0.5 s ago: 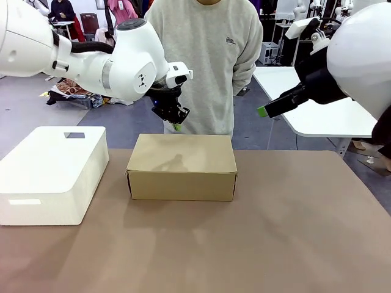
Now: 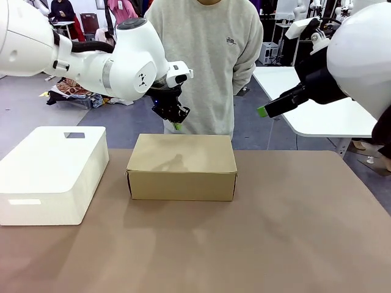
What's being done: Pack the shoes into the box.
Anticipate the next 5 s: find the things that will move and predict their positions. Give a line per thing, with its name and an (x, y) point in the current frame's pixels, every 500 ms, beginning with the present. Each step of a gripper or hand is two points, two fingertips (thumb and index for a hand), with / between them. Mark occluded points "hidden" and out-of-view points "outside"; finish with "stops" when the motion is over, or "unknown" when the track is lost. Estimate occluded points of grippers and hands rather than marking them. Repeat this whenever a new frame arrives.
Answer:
brown cardboard shoe box: (182, 167) (182, 167) (182, 167) (182, 167) (182, 167) (200, 157) (246, 132) (292, 108) (320, 96) (321, 105) (321, 105)
hand on the left: outside outside (159, 144)/(155, 151) (145, 145)/(143, 154) (132, 147)/(131, 157) (150, 141)/(151, 152) (215, 126)/(220, 135) (280, 110)/(289, 118) (320, 102)/(331, 111) (321, 107)/(334, 119) (257, 115)/(257, 122)
hand on the right: outside outside (235, 146)/(238, 150) (240, 148)/(239, 154) (245, 149)/(240, 158) (254, 139)/(249, 149) (268, 113)/(267, 122) (283, 87)/(286, 94) (291, 71)/(297, 77) outside (262, 95)/(260, 101)
robot's left gripper: (172, 139)/(172, 139) (161, 140)/(161, 139) (133, 138)/(129, 136) (127, 132)/(114, 124) (128, 123)/(109, 111) stops

